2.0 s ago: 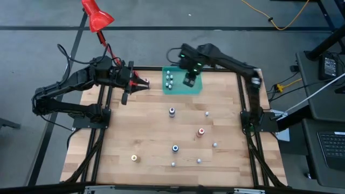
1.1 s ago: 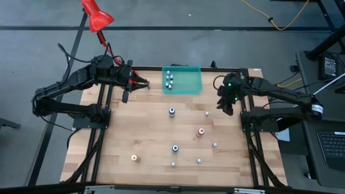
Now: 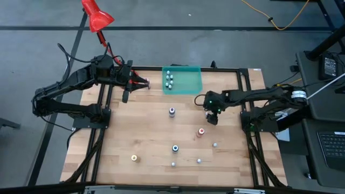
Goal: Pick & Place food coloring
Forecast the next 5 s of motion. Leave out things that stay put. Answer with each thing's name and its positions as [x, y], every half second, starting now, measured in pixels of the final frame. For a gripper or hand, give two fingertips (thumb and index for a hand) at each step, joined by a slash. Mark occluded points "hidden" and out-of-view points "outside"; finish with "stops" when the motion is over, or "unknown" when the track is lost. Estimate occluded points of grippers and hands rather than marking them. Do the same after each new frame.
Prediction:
robot's left gripper: [148, 83]/[148, 86] [148, 83]/[148, 86] [148, 83]/[148, 86] [148, 83]/[148, 86] [148, 83]/[148, 86] [148, 83]/[148, 86] [148, 83]/[148, 86] [148, 79]/[148, 82] [147, 75]/[148, 78] stops
robot's right gripper: [206, 118]/[208, 111] [205, 118]/[207, 111] [207, 117]/[208, 112] [206, 116]/[207, 112] [206, 116]/[207, 112] [206, 115]/[207, 112] [200, 93]/[201, 91] [205, 79]/[206, 77] [186, 64]/[186, 61] [178, 71]/[178, 69] [174, 72]/[175, 70]

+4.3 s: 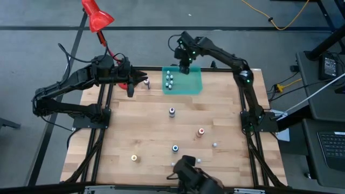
human operator's hand: [202, 184]/[205, 176] [198, 184]/[201, 176] [194, 183]/[198, 175] [191, 183]/[194, 175] [191, 183]/[194, 175] [193, 184]/[197, 177] [199, 189]/[203, 181] [204, 192]/[208, 185] outside outside outside
robot's left gripper: [147, 75]/[148, 77] [147, 76]/[147, 79] [147, 76]/[147, 79] [147, 76]/[147, 79] [147, 76]/[147, 79] [147, 76]/[147, 79] [147, 77]/[147, 80] [148, 84]/[148, 87] [151, 95]/[151, 98] [154, 101]/[153, 104] [154, 99]/[154, 102]
robot's right gripper: [179, 66]/[180, 64] [174, 72]/[175, 70] [175, 72]/[175, 71] [175, 75]/[176, 73] [174, 75]/[175, 73] [174, 76]/[175, 73] [175, 73]/[176, 69] [183, 70]/[184, 66] [201, 81]/[202, 77] [222, 112]/[222, 108] [225, 140]/[225, 136]

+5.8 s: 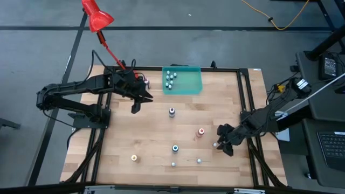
small white-capped food coloring bottle: [215, 145] [215, 145] hidden hidden hidden hidden [211, 96] [197, 87] [181, 80] hidden hidden
human operator's hand: outside outside outside outside outside outside outside outside [195, 193]/[199, 189] [193, 192]/[197, 187] [189, 190]/[193, 183]
robot's left gripper: [153, 98]/[153, 101] [153, 98]/[152, 101] [153, 99]/[152, 101] [152, 99]/[152, 101] [152, 99]/[152, 101] [152, 99]/[152, 101] [153, 98]/[152, 101] [154, 90]/[154, 92] [153, 85]/[154, 88] stops
robot's right gripper: [217, 149]/[218, 142] [216, 149]/[218, 141] [212, 147]/[215, 140] [213, 147]/[214, 142] [214, 147]/[215, 144] [216, 141]/[217, 138] [216, 108]/[217, 106] [196, 85]/[196, 82] [178, 78]/[178, 76] [177, 82]/[177, 79] [176, 83]/[176, 81]

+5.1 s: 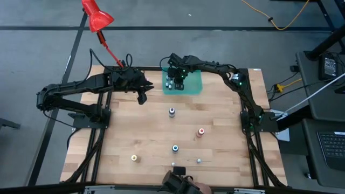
human operator's hand: [189, 190]/[192, 183] [189, 190]/[192, 183] [190, 191]/[194, 184] [196, 193]/[200, 188] outside outside outside outside outside outside outside
robot's left gripper: [153, 84]/[154, 87] [153, 84]/[154, 87] [153, 84]/[154, 87] [153, 85]/[154, 88] [154, 87]/[154, 90] [155, 90]/[155, 93] [154, 92]/[154, 94] [154, 91]/[154, 94] [154, 92]/[154, 95] [152, 97]/[152, 100] [152, 97]/[152, 100]
robot's right gripper: [175, 83]/[175, 80] [175, 85]/[175, 82] [175, 86]/[176, 82] [179, 81]/[180, 76] [197, 84]/[197, 78] [217, 109]/[215, 103] [218, 136]/[214, 130] [215, 157]/[210, 152] [205, 168]/[199, 160] [197, 164]/[194, 155] [200, 168]/[197, 160]

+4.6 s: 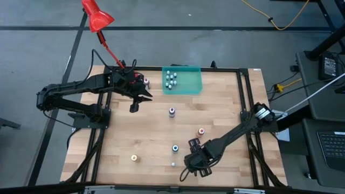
human operator's hand: outside outside outside outside outside outside outside outside outside [207, 189]/[211, 181] [196, 188]/[200, 180]
robot's right gripper: [197, 164]/[194, 155] [199, 168]/[197, 159] [200, 165]/[199, 157] [199, 165]/[198, 156] [199, 163]/[199, 158] [197, 164]/[196, 161] [193, 149]/[193, 146] [188, 115]/[188, 113] [188, 79]/[188, 77] [185, 66]/[185, 64] [180, 76]/[180, 74]

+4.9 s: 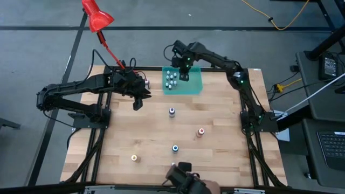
human operator's hand: [197, 188]/[201, 181] [192, 187]/[195, 180] [191, 187]/[194, 179] [190, 186]/[194, 178] [191, 185]/[194, 177] [191, 185]/[195, 178] [191, 186]/[195, 178] [194, 188]/[197, 181] [198, 193]/[202, 187] outside outside
robot's left gripper: [151, 94]/[151, 96] [151, 94]/[151, 96] [150, 94]/[150, 97] [150, 94]/[150, 97] [150, 94]/[150, 97] [150, 94]/[150, 97] [150, 94]/[150, 97] [150, 94]/[150, 97] [150, 95]/[151, 98] [151, 102]/[151, 105] [149, 125]/[148, 128]
robot's right gripper: [180, 74]/[181, 73] [177, 78]/[177, 76] [178, 82]/[178, 80] [177, 80]/[178, 78] [178, 79]/[178, 77] [177, 80]/[177, 78] [177, 81]/[178, 77] [178, 78]/[178, 75] [181, 75]/[181, 71] [183, 86]/[184, 81] [197, 112]/[199, 107]

